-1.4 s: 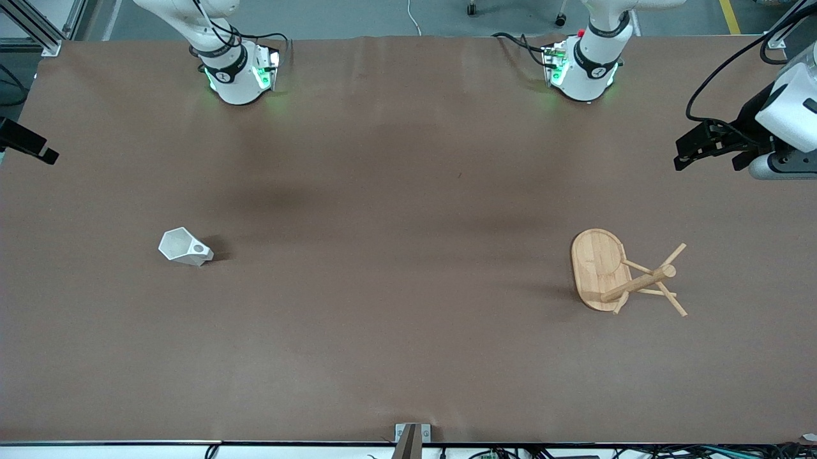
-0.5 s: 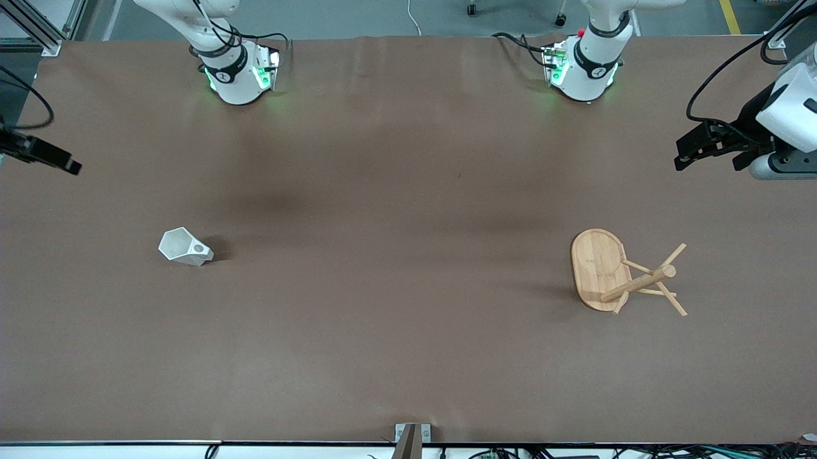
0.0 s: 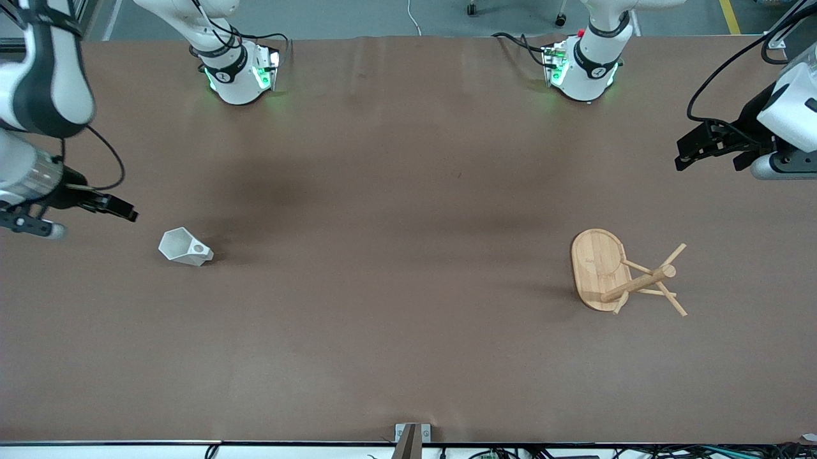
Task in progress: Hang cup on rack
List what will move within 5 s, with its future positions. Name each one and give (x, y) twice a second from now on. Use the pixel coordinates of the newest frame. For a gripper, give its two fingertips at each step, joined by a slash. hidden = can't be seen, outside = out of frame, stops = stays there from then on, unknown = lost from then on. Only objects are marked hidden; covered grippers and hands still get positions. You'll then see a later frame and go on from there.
white faceted cup: (185, 247) (185, 247) (185, 247) (185, 247) (185, 247) (188, 244) (218, 229) (310, 200) (364, 182) (386, 174) (408, 165)
robot's left gripper: (680, 166)/(734, 166) (680, 166)/(734, 166) (680, 166)/(734, 166) (680, 166)/(734, 166) (680, 167)/(733, 167) (680, 167)/(733, 167) (680, 167)/(733, 167) (677, 168)/(730, 169) (655, 159)/(710, 175) (577, 145)/(621, 175) (484, 112)/(511, 153)
robot's right gripper: (98, 209)/(134, 217) (137, 226)/(170, 231) (154, 236)/(182, 240) (163, 242)/(177, 244) (165, 242)/(177, 244) (170, 244)/(171, 245) (201, 228)/(202, 229) (309, 201)/(310, 201) (365, 180)/(366, 180) (401, 169)/(401, 169) (407, 165)/(407, 164)

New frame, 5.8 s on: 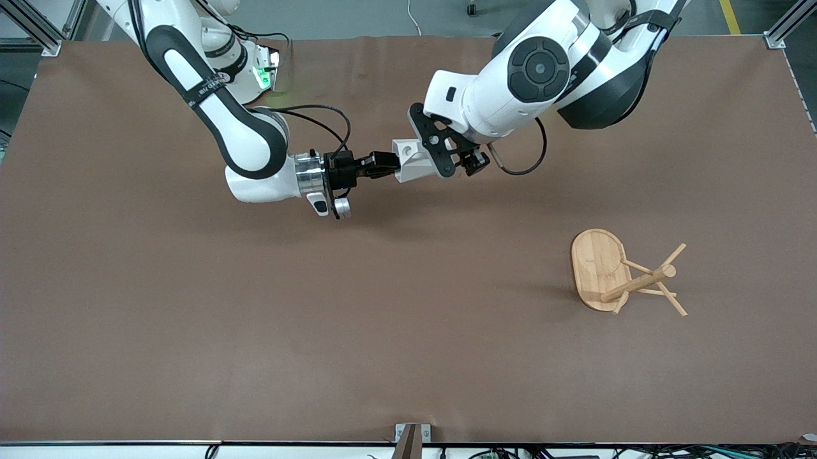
white faceted cup: (423, 158) (429, 156) (430, 156) (431, 154) (439, 163) (484, 205) (535, 233) (585, 254) (606, 260) (614, 266) (622, 269)
robot's left gripper: (438, 120)/(458, 160) (432, 129)/(451, 169) (433, 129)/(448, 169) (439, 129)/(450, 160) (444, 130)/(457, 161) (492, 173)/(516, 196) (558, 215)/(586, 227) (580, 229)/(608, 241) (597, 233)/(623, 246) (608, 242)/(633, 255) (615, 244)/(640, 256)
robot's right gripper: (416, 160)/(416, 160) (422, 154)/(423, 153) (422, 154)/(423, 154) (423, 152)/(424, 151) (416, 163)/(420, 158) (357, 212)/(367, 206) (280, 241)/(300, 238) (212, 253)/(239, 249) (141, 235)/(176, 239) (54, 193)/(96, 204) (8, 153)/(54, 165)

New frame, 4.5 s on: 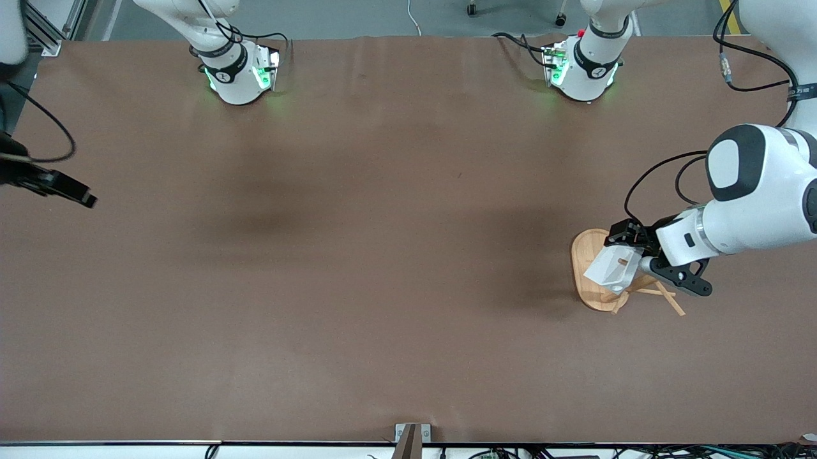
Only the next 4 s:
white faceted cup: (614, 266) (623, 269) (626, 266) (628, 264) (628, 267) (627, 274) stops
robot's left gripper: (608, 242)/(634, 255) (616, 244)/(641, 256) (630, 232)/(656, 244) (634, 222)/(670, 238) (653, 216)/(697, 230) (649, 193)/(699, 200) (679, 150)/(734, 157) (691, 135)/(749, 141) (680, 137)/(736, 140)
robot's right gripper: (48, 190)/(90, 201) (8, 153)/(54, 165) (10, 154)/(56, 166) (11, 154)/(58, 164) (11, 154)/(59, 162) (5, 155)/(57, 162) stops

